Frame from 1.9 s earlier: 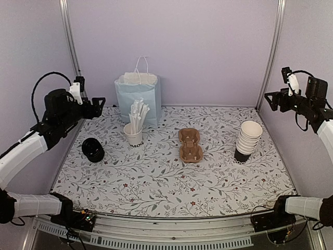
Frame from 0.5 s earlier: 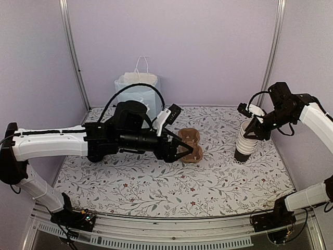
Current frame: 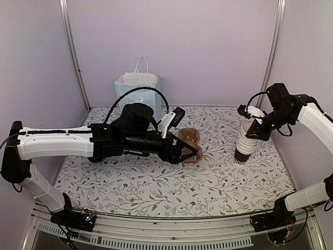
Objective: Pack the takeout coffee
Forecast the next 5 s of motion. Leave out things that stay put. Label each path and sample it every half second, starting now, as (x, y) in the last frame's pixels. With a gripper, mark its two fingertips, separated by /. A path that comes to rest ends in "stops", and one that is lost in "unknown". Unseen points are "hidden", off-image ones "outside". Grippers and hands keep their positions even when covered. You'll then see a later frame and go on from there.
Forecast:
black paper coffee cup: (249, 135) (252, 131) (252, 120) (252, 100) (229, 127) (198, 166) (180, 176) (177, 176) stops
stack of paper cups: (247, 143) (248, 140) (249, 130) (249, 130) hidden hidden (249, 130) stops
robot's left gripper: (185, 145)/(196, 153) (186, 147)/(199, 155) (188, 152)/(200, 160) (185, 153)/(198, 161) (160, 125)/(176, 137) (114, 127)/(133, 132) (92, 138)/(113, 138) (82, 143)/(100, 142) (74, 141)/(86, 139) (79, 144)/(86, 143) (82, 146)/(85, 146)
robot's right gripper: (247, 136)/(248, 133) (249, 130)/(250, 129) (249, 118)/(249, 118) (254, 95)/(254, 94) (228, 129)/(228, 129) (195, 177)/(195, 177) (179, 182)/(179, 182) (178, 187)/(174, 175) (214, 158)/(216, 148) (217, 152)/(219, 143) (216, 153)/(219, 144)

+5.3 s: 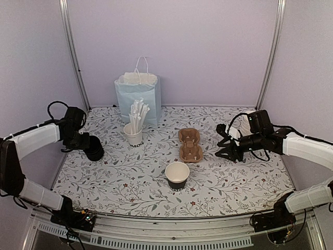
black plastic lid: (92, 145) (99, 127) (132, 109) (166, 104) (186, 105) (186, 103) (185, 102) (185, 102) (186, 120) (184, 144) (182, 160)
robot's left gripper: (82, 145)/(84, 145) (83, 127)/(84, 127) (126, 104)/(126, 104) (172, 108)/(172, 108) (184, 103)/(184, 103) (186, 102)/(186, 102) (185, 101)/(185, 101) (185, 103)/(186, 103) (161, 119)/(166, 117) (144, 162)/(152, 161) (151, 175)/(159, 175)
robot's right gripper: (216, 154)/(218, 145) (216, 154)/(218, 145) (216, 126)/(218, 111) (213, 123)/(209, 102) (202, 122)/(194, 98) (191, 117)/(187, 94) (187, 111)/(186, 92) (186, 109)/(186, 95) (189, 125)/(189, 109) (186, 153)/(184, 137) (185, 167)/(182, 152)

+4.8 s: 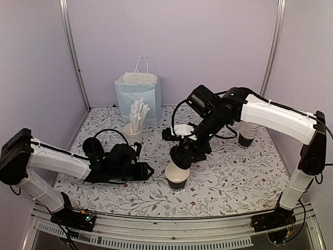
black paper coffee cup: (177, 176) (179, 176) (182, 178) (182, 178) (181, 178) (181, 178) (181, 178) (180, 175) (178, 169) stops
black plastic lid: (181, 157) (183, 163) (185, 169) (184, 171) (184, 172) (184, 173) (185, 173) (183, 169) (179, 162) (177, 161) (177, 160)
robot's left gripper: (145, 172)/(153, 171) (164, 175)/(172, 175) (163, 177)/(171, 177) (161, 179)/(169, 179) (161, 179)/(168, 179) (159, 181)/(167, 180) (161, 180)/(168, 180) (164, 181)/(171, 181) (165, 181)/(172, 181) (165, 181)/(172, 181) (162, 177)/(170, 177)
robot's right gripper: (183, 164)/(180, 148) (186, 168)/(182, 153) (187, 175)/(182, 160) (188, 176)/(182, 162) (188, 180)/(181, 162) (188, 181)/(181, 162) (187, 180)/(181, 163) (185, 177)/(179, 162) (184, 179)/(178, 165) (183, 178)/(177, 163) (182, 164)/(177, 147)

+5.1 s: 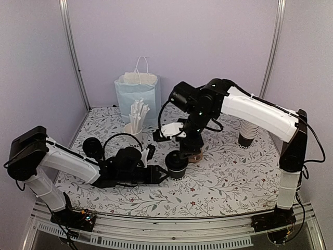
robot's left gripper: (161, 175)/(169, 174) (163, 159)/(173, 159) (168, 160)/(176, 159) (170, 159)/(176, 157) (170, 159)/(175, 157) (168, 158)/(174, 157) (166, 156)/(174, 155) (158, 153)/(168, 153) (163, 155)/(172, 155) (169, 156)/(175, 155) (170, 156)/(177, 155)
robot's right gripper: (182, 157)/(179, 140) (194, 141)/(196, 133) (189, 153)/(190, 150) (190, 152)/(190, 152) (190, 153)/(190, 153) (190, 158)/(190, 158) (187, 176)/(187, 176) (195, 166)/(195, 165) (188, 155)/(189, 155) (188, 158)/(188, 158) (188, 159)/(189, 159)

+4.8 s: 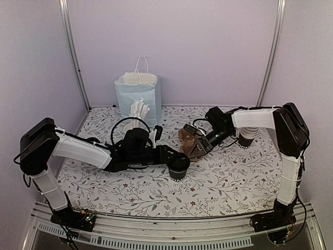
black paper coffee cup: (178, 168) (178, 169) (178, 169) (179, 168) (182, 170) (178, 174) (163, 180) (161, 180) (160, 183) (160, 184) (165, 182)
black plastic lid: (178, 162) (178, 162) (178, 162) (179, 162) (180, 163) (170, 170) (149, 179) (146, 178) (157, 173) (161, 171) (166, 169)
robot's left gripper: (170, 156)/(176, 155) (166, 154)/(175, 155) (158, 154)/(168, 154) (162, 162)/(173, 161) (161, 158)/(171, 158) (169, 157)/(177, 158) (173, 157)/(182, 159) (141, 163)/(152, 162) (141, 176)/(151, 176) (145, 178)/(158, 176) (156, 181)/(169, 178)
robot's right gripper: (188, 159)/(189, 159) (192, 159)/(193, 158) (192, 153)/(193, 150) (183, 158)/(184, 154) (194, 166)/(194, 161) (194, 168)/(194, 163) (196, 174)/(197, 167) (174, 188)/(173, 173) (171, 188)/(172, 174) (173, 191)/(174, 177) (180, 180)/(181, 166)

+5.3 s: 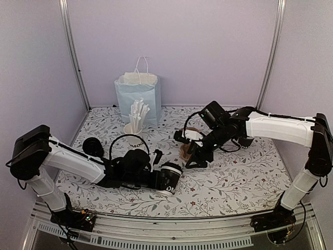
black paper coffee cup: (169, 180) (175, 180) (178, 181) (179, 181) (181, 181) (182, 181) (181, 182) (181, 182) (182, 182) stops
black plastic lid: (172, 168) (179, 170) (184, 171) (185, 171) (184, 173) (183, 174) (181, 175) (182, 176) (184, 175) stops
robot's left gripper: (163, 181)/(174, 182) (165, 175)/(176, 185) (172, 176)/(183, 189) (172, 176)/(184, 189) (169, 175)/(185, 189) (161, 183)/(176, 198) (152, 169)/(167, 177) (170, 161)/(184, 168) (176, 167)/(187, 171) (177, 168)/(187, 171) (178, 168)/(188, 171)
robot's right gripper: (186, 168)/(188, 154) (189, 167)/(187, 152) (189, 174)/(186, 160) (187, 178)/(184, 165) (187, 175)/(186, 164) (185, 181)/(185, 166) (186, 183)/(185, 165) (191, 175)/(192, 157) (198, 178)/(199, 170) (195, 182)/(196, 177) (195, 180)/(196, 177)

